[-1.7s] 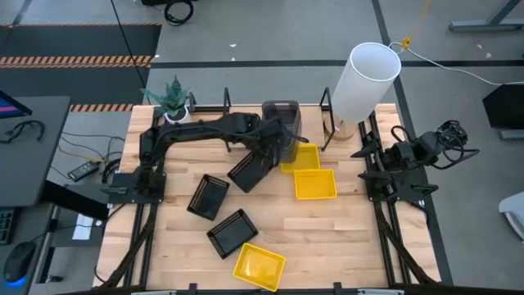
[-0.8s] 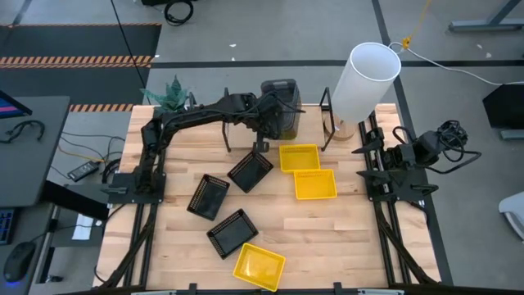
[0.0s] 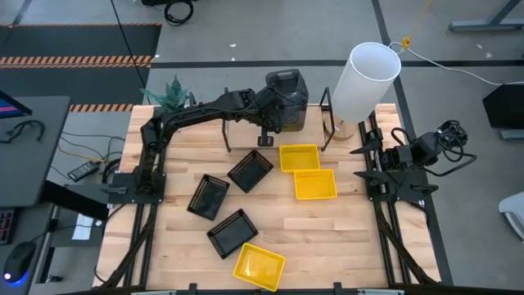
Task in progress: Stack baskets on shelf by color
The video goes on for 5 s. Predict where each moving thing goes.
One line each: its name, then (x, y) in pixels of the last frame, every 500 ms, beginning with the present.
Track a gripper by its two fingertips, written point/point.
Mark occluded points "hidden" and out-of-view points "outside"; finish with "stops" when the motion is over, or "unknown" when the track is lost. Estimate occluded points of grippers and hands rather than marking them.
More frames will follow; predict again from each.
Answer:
stack of gray baskets: (287, 101) (294, 105) (300, 110) (297, 113) (295, 117) stops
robot's left gripper: (279, 125)/(279, 126) (297, 133)/(297, 134) (300, 133)/(301, 134) (293, 139)/(293, 140) (294, 139)/(295, 144) (297, 135)/(299, 145) (300, 133)/(302, 144) (304, 133)/(305, 143) (300, 152)/(301, 159) (292, 155)/(293, 162) (282, 154)/(283, 161)

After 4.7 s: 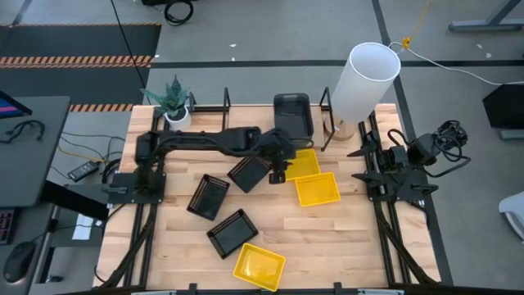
robot's left gripper: (291, 156)/(291, 163) (276, 155)/(277, 162) (258, 150)/(259, 157) (236, 144)/(237, 152) (221, 153)/(221, 159) (214, 164)/(214, 168) (212, 166)/(212, 166) stops
robot's right gripper: (351, 176)/(346, 157) (350, 173)/(346, 154) (348, 173)/(344, 154) (334, 170)/(333, 151) (304, 176)/(305, 160) (304, 192)/(303, 176) (303, 191)/(302, 175) (299, 185)/(299, 170) (285, 187)/(285, 173) (278, 206)/(278, 191) (269, 228)/(269, 213)

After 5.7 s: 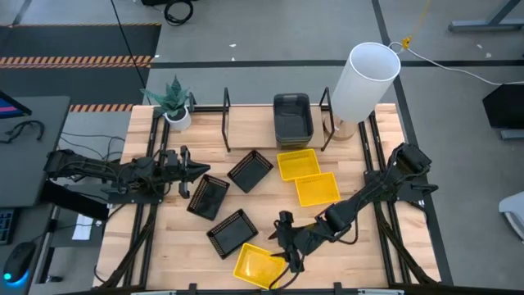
yellow basket: (260, 266) (260, 266) (260, 266) (260, 266) (260, 266) (260, 266) (260, 262) (266, 251) (283, 238) (300, 225) (316, 215)
robot's right gripper: (271, 256)/(269, 240) (276, 274)/(272, 258) (298, 287)/(289, 272) (309, 293)/(297, 282) (289, 284)/(279, 274) (279, 272)/(272, 265) (280, 264)/(278, 263) (283, 260)/(283, 260) (300, 251)/(300, 251) (319, 242)/(319, 242) (333, 236)/(333, 236)

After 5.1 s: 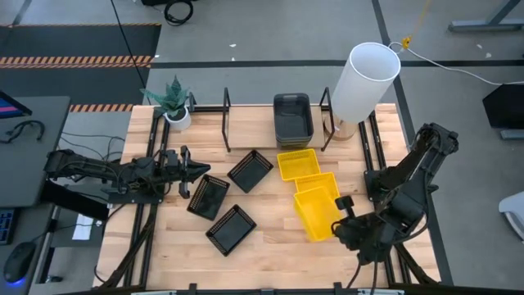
yellow basket: (318, 213) (327, 195) (331, 185) (333, 177) (332, 172) (324, 166) (321, 164) (318, 166) (318, 178) (318, 185) (319, 187)
robot's right gripper: (334, 235)/(334, 235) (338, 217)/(338, 217) (333, 202)/(333, 202) (330, 197)/(330, 197) (325, 182)/(325, 182) (319, 175)/(319, 175) (315, 173)/(315, 173) (309, 176)/(309, 176) (307, 191)/(307, 191) (309, 197)/(309, 197) (307, 199)/(310, 198)

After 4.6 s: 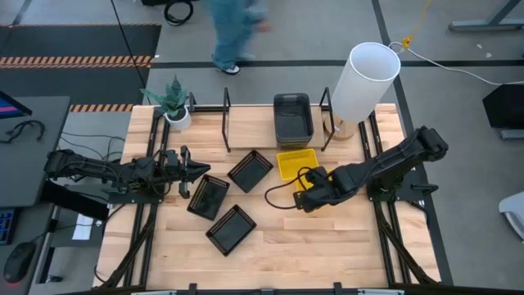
robot's right gripper: (312, 198)/(312, 198) (307, 198)/(309, 197) (302, 197)/(305, 195) (305, 194)/(309, 192) (307, 197)/(310, 195) (307, 196)/(309, 193) (306, 196)/(309, 193) (306, 195)/(308, 191) (300, 197)/(301, 194) (293, 199)/(296, 193) (286, 202)/(290, 192)

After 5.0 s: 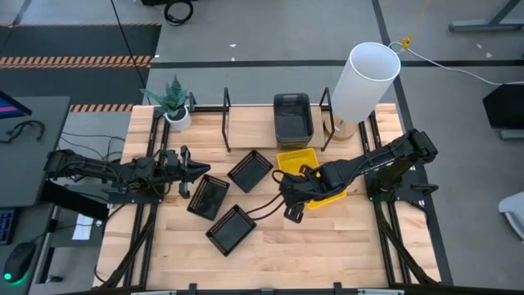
yellow basket: (323, 189) (323, 189) (323, 189) (323, 189) (323, 189) (323, 189) (323, 189) (326, 197) (328, 202) stops
yellow basket: (323, 189) (323, 189) (323, 189) (323, 189) (323, 189) (323, 189) (323, 189) (326, 197) (328, 202) stops
robot's right gripper: (286, 202)/(290, 192) (281, 203)/(284, 193) (273, 206)/(275, 196) (264, 198)/(266, 187) (270, 195)/(271, 185) (284, 184)/(287, 175) (292, 184)/(294, 175) (295, 183)/(296, 180) (296, 186)/(296, 185) (292, 184)/(292, 184) (287, 190)/(287, 190)

